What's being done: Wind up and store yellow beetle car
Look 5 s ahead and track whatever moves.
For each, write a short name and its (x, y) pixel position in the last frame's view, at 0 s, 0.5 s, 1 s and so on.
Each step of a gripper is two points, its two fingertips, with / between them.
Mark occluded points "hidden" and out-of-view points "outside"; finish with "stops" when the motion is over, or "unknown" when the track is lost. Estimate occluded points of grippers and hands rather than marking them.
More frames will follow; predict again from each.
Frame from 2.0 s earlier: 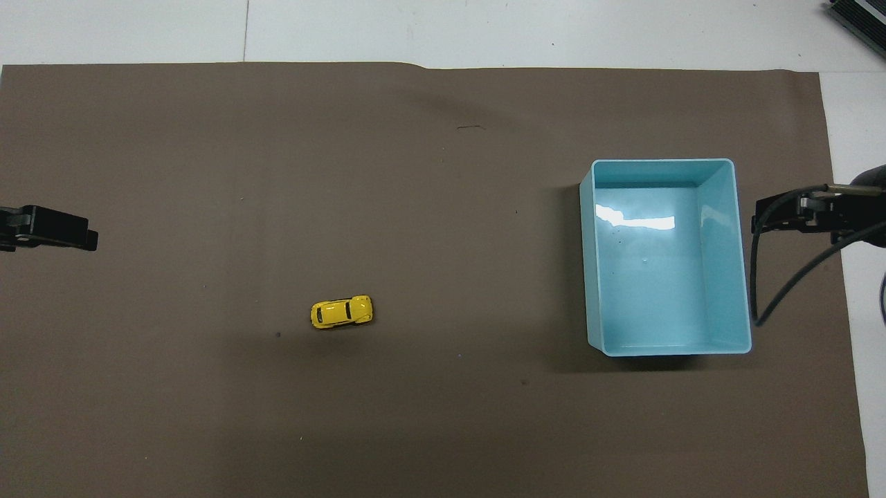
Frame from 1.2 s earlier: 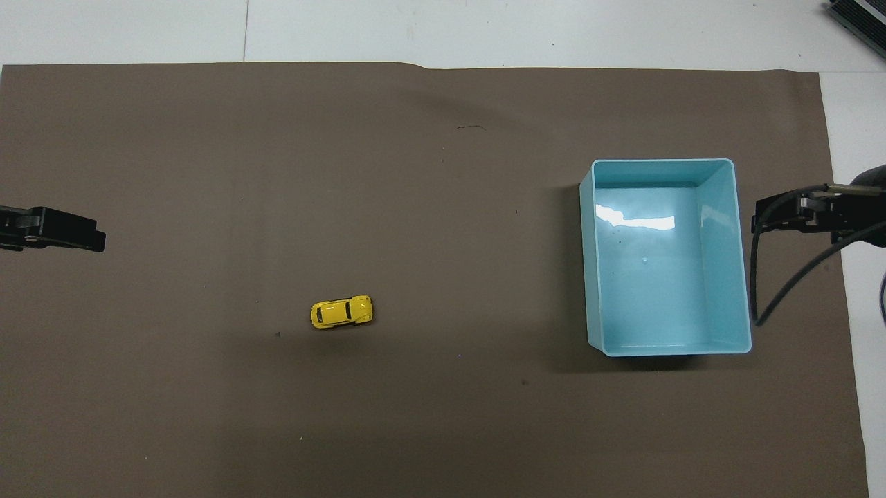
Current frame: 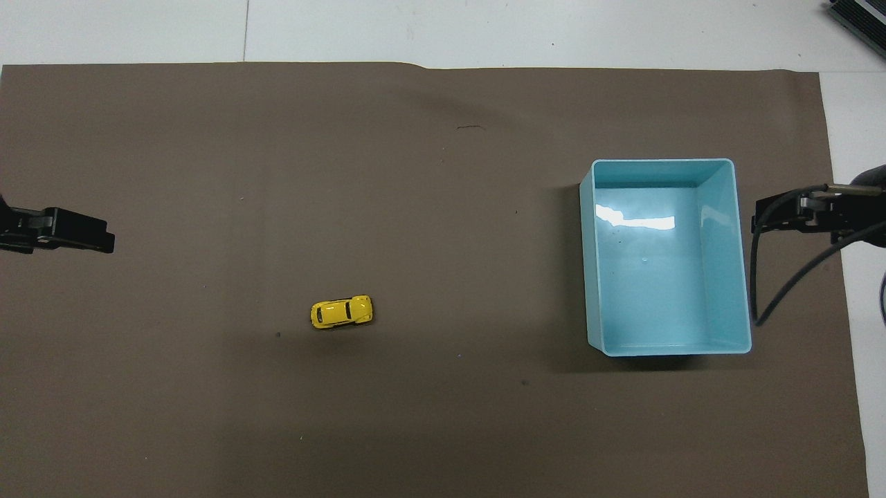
yellow beetle toy car: (342, 311) (342, 311) (342, 311) (342, 311) (342, 311) (342, 311) (342, 311) (342, 311) (332, 313) (290, 315) (259, 314)
robot's left gripper: (104, 242)/(28, 244) (148, 229)/(78, 263) (194, 209)/(160, 274) (223, 211)/(222, 274) (255, 236)/(272, 289) (304, 260)/(325, 306) (332, 281)/(350, 327) (334, 295)/(345, 325) (329, 300)/(336, 323) (282, 301)/(288, 324) (250, 301)/(256, 324)

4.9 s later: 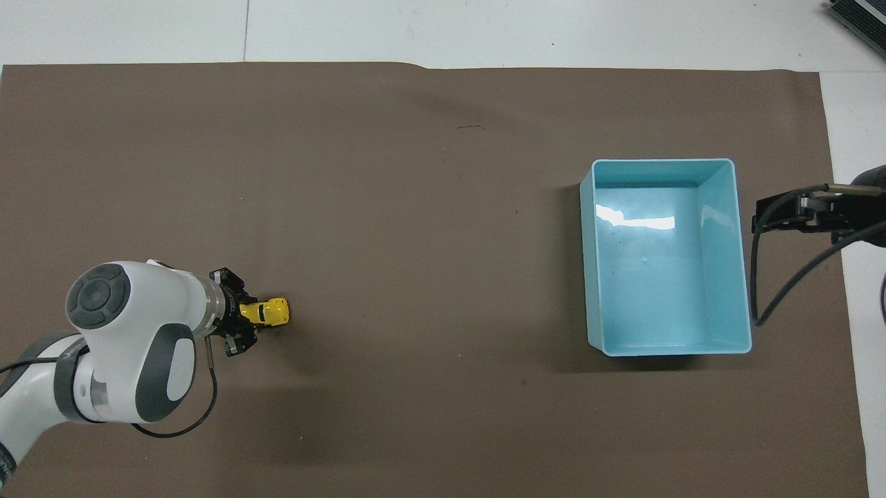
yellow beetle toy car: (259, 314) (262, 314) (374, 295) (510, 267) (547, 261) stops
robot's left gripper: (250, 301)/(256, 324) (233, 292)/(243, 328) (210, 268)/(221, 317) (210, 268)/(221, 317) (208, 259)/(218, 308) (165, 222)/(180, 276) (112, 176)/(133, 240) (94, 186)/(75, 261) (118, 214)/(59, 269) (117, 243)/(40, 258) (93, 259)/(13, 250)
robot's right gripper: (834, 234)/(758, 225) (834, 234)/(758, 225) (834, 234)/(758, 225) (834, 234)/(758, 225) (834, 234)/(758, 225) (832, 234)/(757, 225) (794, 235)/(721, 227) (693, 244)/(628, 227) (609, 266)/(555, 230) (568, 278)/(540, 223) (555, 273)/(547, 218)

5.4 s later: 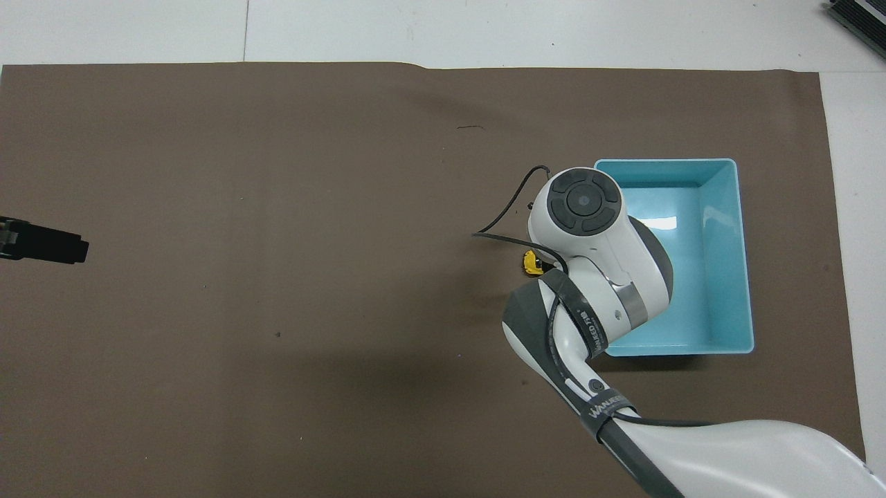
yellow beetle toy car: (554, 261) (554, 261) (548, 261) (524, 257) (510, 244) (534, 237) (574, 239) (621, 242) (662, 248) (667, 262) (656, 277)
robot's left gripper: (75, 250)/outside (81, 258)/outside (86, 262)/(3, 250) (68, 261)/outside stops
robot's right gripper: (550, 274)/(545, 223) (556, 283)/(554, 237) (550, 272)/(549, 248) (520, 272)/(517, 246) (510, 252)/(506, 225) (533, 248)/(517, 223) (588, 247)/(562, 231) (632, 250)/(602, 243) (692, 245)/(663, 245) (679, 265)/(652, 266) (667, 280)/(642, 281)

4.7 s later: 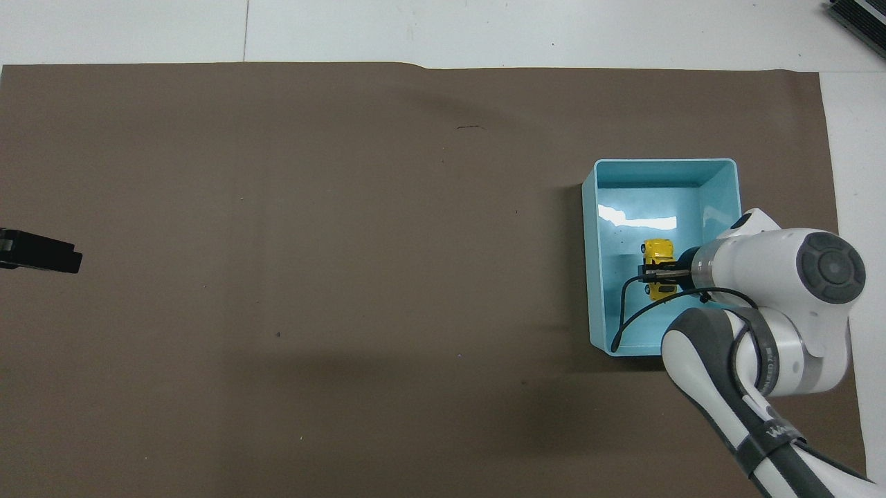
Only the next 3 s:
robot's right gripper: (671, 272)/(644, 273) (665, 282)/(640, 283) (678, 279)/(631, 280) (701, 253)/(649, 255) (742, 238)/(683, 240) (804, 242)/(733, 242) (816, 243)/(742, 243)

